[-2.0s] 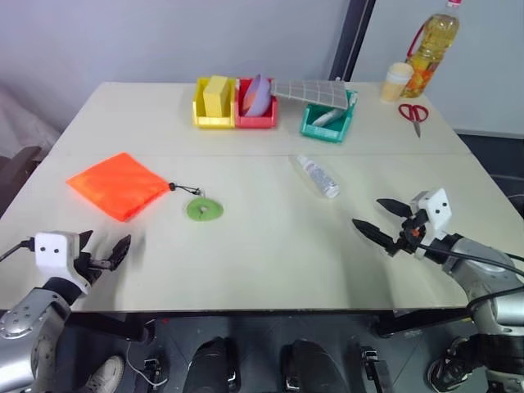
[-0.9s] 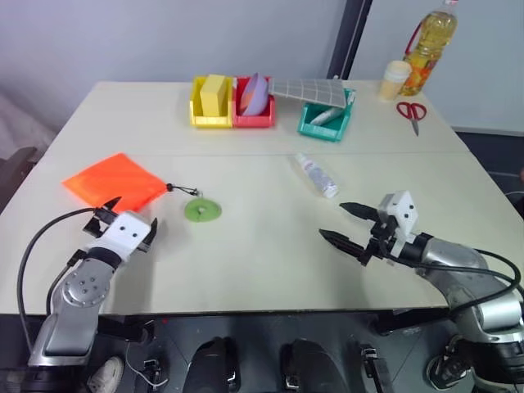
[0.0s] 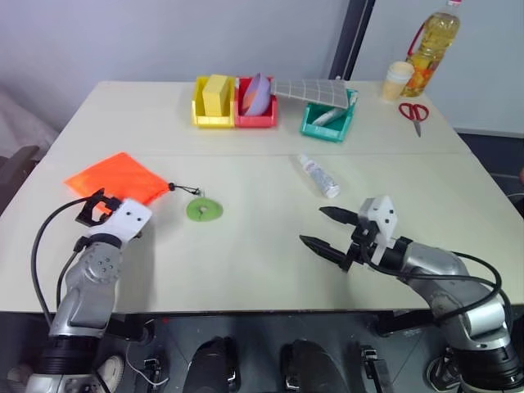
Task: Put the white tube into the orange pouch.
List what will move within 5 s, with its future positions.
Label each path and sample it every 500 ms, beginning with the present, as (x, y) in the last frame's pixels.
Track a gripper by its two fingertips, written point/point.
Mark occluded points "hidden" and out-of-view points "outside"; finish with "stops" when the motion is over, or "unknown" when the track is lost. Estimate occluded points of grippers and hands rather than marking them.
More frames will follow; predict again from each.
orange drawstring pouch: (120, 186) (119, 186) (120, 183) (136, 183) (171, 191) (202, 200) stops
white tube: (318, 177) (318, 177) (318, 177) (318, 177) (318, 177) (318, 177) (318, 177) (319, 177) (317, 186) (314, 195) (312, 204)
green kiwi-slice tag: (205, 210) (205, 210) (205, 210) (207, 209) (231, 214) (256, 219) stops
left gripper: (104, 188)/(139, 212) (96, 183)/(131, 207) (122, 194)/(126, 197) (151, 193)/(155, 196) (178, 200)/(181, 203) (195, 208)/(198, 210) (203, 204)/(205, 206) (207, 204)/(209, 205) (209, 205)/(212, 207) stops
right gripper: (319, 209)/(299, 235) (319, 210)/(299, 236) (320, 210)/(299, 236) (315, 208)/(293, 234) (329, 197)/(305, 218) (343, 186)/(316, 200) (339, 183)/(313, 193) (334, 183)/(317, 189) (329, 189)/(311, 196) (325, 196)/(302, 206) (321, 203)/(293, 215)

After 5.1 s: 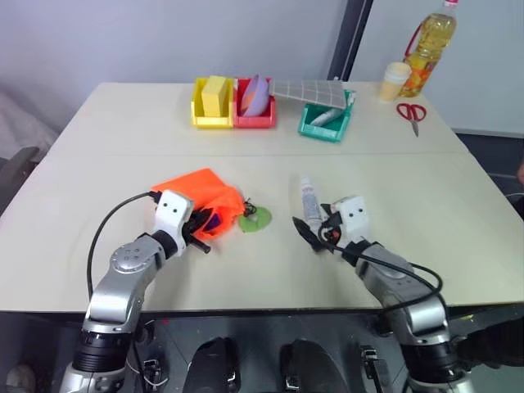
white tube: (311, 205) (309, 202) (307, 198) (276, 209) (247, 221) (227, 212) (212, 208) (208, 210) stops
green kiwi-slice tag: (255, 219) (255, 219) (255, 219) (256, 218) (256, 218) hidden hidden (255, 217) (253, 217) (272, 207) (287, 198)
left gripper: (210, 208)/(213, 210) (213, 206)/(215, 208) (214, 204)/(217, 205) (217, 202)/(220, 204) (221, 202)/(223, 204) (226, 207)/(228, 209) (224, 212)/(229, 215) (204, 220)/(217, 228) (185, 214)/(209, 234) (181, 203)/(206, 220) (196, 192)/(217, 212)
right gripper: (320, 204)/(292, 216) (321, 203)/(296, 213) (322, 204)/(303, 210) (295, 213)/(279, 223) (265, 222)/(252, 235) (241, 211)/(229, 224) (234, 203)/(219, 222) (260, 206)/(242, 235) (263, 207)/(245, 229) (281, 207)/(271, 217) (296, 202)/(292, 208)

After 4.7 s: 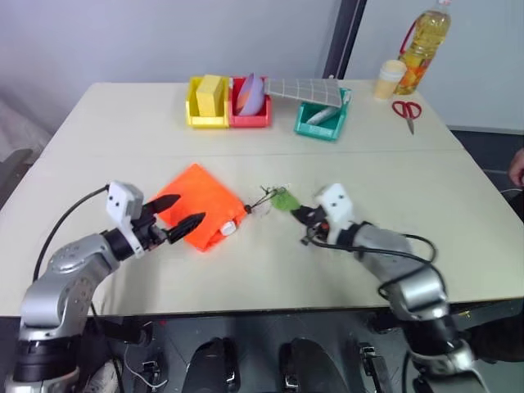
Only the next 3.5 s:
orange drawstring pouch: (199, 206) (201, 207) (204, 208) (205, 206) (205, 205) (200, 207) (192, 211) (186, 211)
white tube: (210, 212) (211, 212) (212, 211) (212, 211) (212, 210) (205, 212) (193, 217) (188, 217)
green kiwi-slice tag: (285, 201) (288, 196) (292, 191) (291, 189) (289, 189) (294, 188) (307, 186) (251, 207)
left gripper: (181, 196)/(206, 213) (206, 190)/(224, 212) (231, 183)/(242, 210) (248, 185)/(253, 214) (253, 195)/(255, 211) (240, 208)/(242, 214) (225, 222)/(226, 230) (223, 224)/(225, 247)
right gripper: (294, 205)/(290, 210) (297, 200)/(293, 206) (301, 194)/(297, 202) (300, 192)/(296, 201) (299, 192)/(294, 201) (304, 188)/(301, 196) (318, 183)/(315, 191) (319, 187)/(306, 200)

